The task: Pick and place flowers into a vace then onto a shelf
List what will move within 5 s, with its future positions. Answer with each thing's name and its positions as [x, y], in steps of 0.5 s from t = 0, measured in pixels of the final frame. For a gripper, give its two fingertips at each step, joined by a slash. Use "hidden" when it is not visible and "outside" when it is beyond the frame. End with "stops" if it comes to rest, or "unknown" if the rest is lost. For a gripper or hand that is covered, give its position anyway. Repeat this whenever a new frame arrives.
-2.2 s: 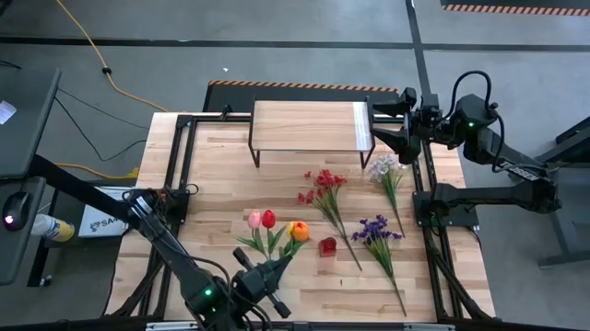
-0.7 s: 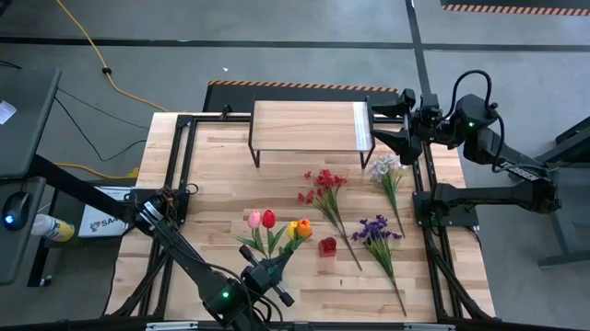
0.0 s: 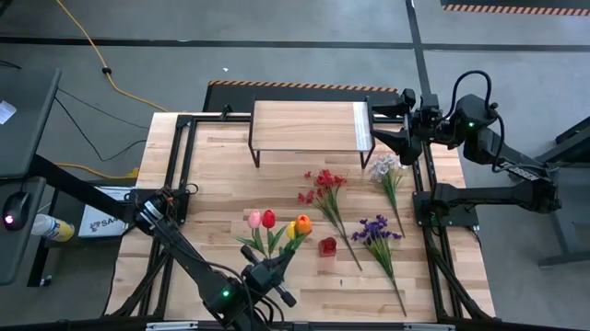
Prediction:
orange tulip: [294, 240] [296, 239] [294, 238] [299, 244] [302, 247] [304, 247] [307, 248] [303, 236] stops
robot's left gripper: [294, 251]/[294, 251] [295, 248]/[295, 248] [294, 248]/[294, 248] [292, 255]/[293, 256] [294, 260]/[296, 263] [294, 261]/[296, 263] [294, 262]/[296, 264] [291, 258]/[299, 268] [290, 258]/[301, 272] [295, 278]/[304, 294] [284, 304]/[290, 324]
robot's right gripper: [372, 131]/[371, 108] [371, 131]/[371, 108] [371, 131]/[371, 108] [371, 132]/[371, 108] [371, 132]/[370, 109] [371, 132]/[370, 109] [371, 132]/[370, 109] [371, 132]/[370, 109] [371, 132]/[371, 109] [356, 149]/[358, 129] [348, 186]/[347, 167]

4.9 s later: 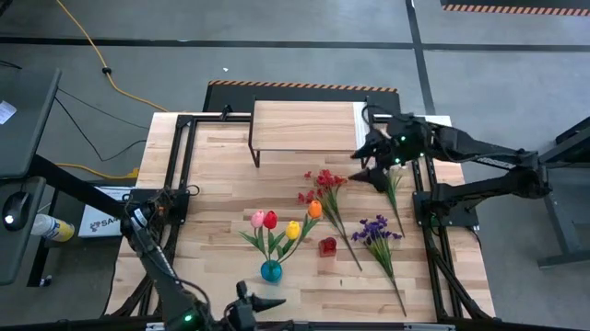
orange tulip: [301, 234] [301, 234] [301, 234] [301, 236] [305, 240] [307, 241] [307, 241] [307, 242] [306, 244] [303, 248] [302, 249]
robot's left gripper: [287, 301]/[294, 321] [276, 309]/[282, 329] [271, 312]/outside stops
robot's right gripper: [348, 178]/[349, 159] [329, 205]/[326, 184] [315, 218]/[312, 196] [313, 226]/[308, 204] [309, 239]/[303, 216] [310, 239]/[305, 217] [310, 243]/[304, 223] [309, 242]/[304, 223] [307, 247]/[301, 226] [306, 250]/[299, 230] [304, 249]/[296, 228]

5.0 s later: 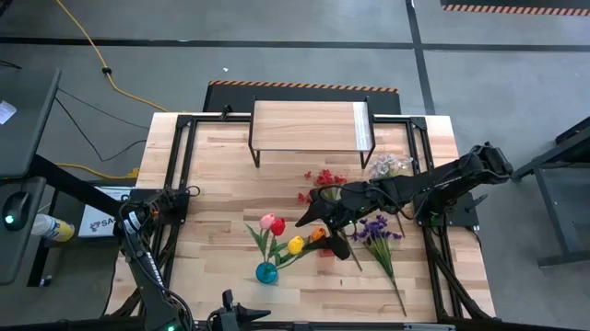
orange tulip: [302, 249] [302, 250] [303, 250] [303, 250] [303, 250] [303, 250] [302, 251] [302, 251] [298, 254] [294, 257] [291, 260]
yellow tulip: [286, 256] [286, 256] [287, 256] [287, 256] [287, 256] [287, 256] [287, 256] [288, 256] [285, 260] [283, 265] [281, 270]
robot's right gripper: [304, 249]/[296, 228] [309, 230]/[303, 208] [340, 238]/[333, 218] [322, 255]/[315, 235] [309, 262]/[302, 242] [308, 261]/[303, 245] [306, 256]/[305, 250] [305, 253]/[304, 252] [304, 253]/[304, 252] [296, 263]/[296, 263] [292, 262]/[292, 261]

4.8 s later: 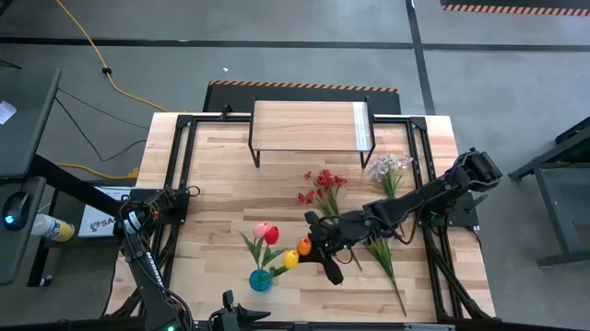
orange tulip: [291, 259] [290, 262] [289, 263] [288, 265] [288, 267] [287, 267] [288, 270] stops
yellow tulip: [281, 268] [280, 273] [282, 276] [283, 279] stops
robot's right gripper: [293, 262]/[293, 261] [290, 267]/[290, 266] [290, 267]/[289, 267] [289, 273]/[288, 272] [288, 273]/[287, 272] [286, 272]/[286, 272] [288, 277]/[288, 276] [292, 283]/[285, 269] [298, 285]/[287, 269] [303, 279]/[291, 264] [330, 256]/[318, 239]

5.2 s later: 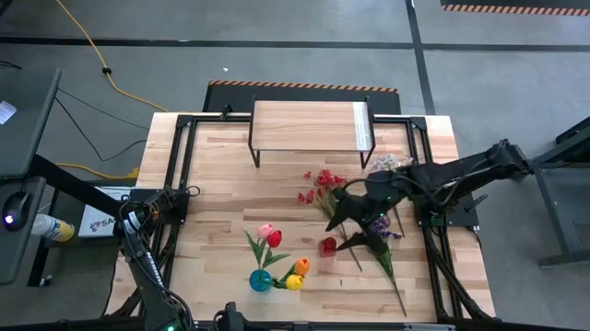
red flower bunch: [327, 204] [327, 204] [327, 204] [327, 204] [327, 204] [327, 204] [327, 204] [326, 204] [324, 208] [330, 197] [336, 186]
robot's right gripper: [338, 249]/[327, 232] [366, 243]/[355, 227] [368, 228]/[366, 212] [353, 230]/[352, 216] [343, 226]/[344, 213] [335, 219]/[338, 207] [331, 219]/[336, 207] [332, 217]/[335, 209] [331, 216]/[332, 215] [328, 196]/[328, 196] [340, 177]/[340, 177]

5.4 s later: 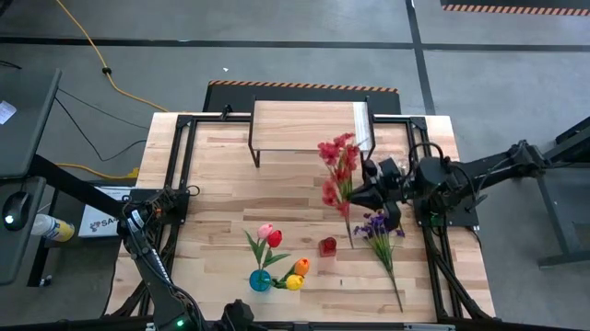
red flower bunch: [341, 177] [340, 181] [339, 184] [336, 190] [331, 199] [326, 209] [323, 212] [320, 213] stops
robot's right gripper: [345, 198]/[345, 198] [330, 205]/[330, 205] [336, 200]/[336, 199] [333, 204]/[333, 204] [332, 210]/[332, 208] [332, 218]/[331, 214] [340, 229]/[338, 218] [373, 238]/[370, 231] [399, 257]/[399, 252] [392, 260]/[396, 253] [384, 263]/[389, 256]

